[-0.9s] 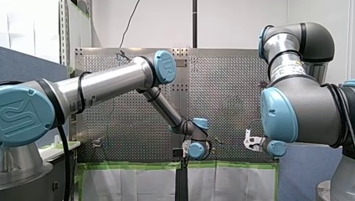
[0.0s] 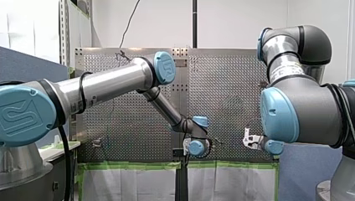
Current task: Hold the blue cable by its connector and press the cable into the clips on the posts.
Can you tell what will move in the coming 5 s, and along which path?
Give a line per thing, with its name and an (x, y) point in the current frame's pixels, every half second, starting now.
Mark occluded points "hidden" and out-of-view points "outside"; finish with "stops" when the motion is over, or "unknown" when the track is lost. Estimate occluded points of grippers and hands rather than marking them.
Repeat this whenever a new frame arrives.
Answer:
robot's left gripper: (209, 143) (209, 145) (208, 139) (202, 139) (199, 137) (198, 138) (198, 141) (203, 143) (205, 147) (216, 143) (218, 142)
robot's right gripper: (256, 140) (255, 142) (256, 137) (255, 133) (255, 133) (254, 134) (252, 134) (251, 135) (250, 136) stops

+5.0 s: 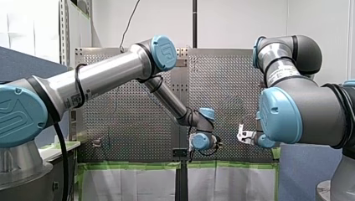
robot's left gripper: (218, 142) (218, 144) (217, 144) (216, 131) (212, 117) (206, 103) (198, 92) (189, 90) (183, 103) (179, 110) (179, 110)

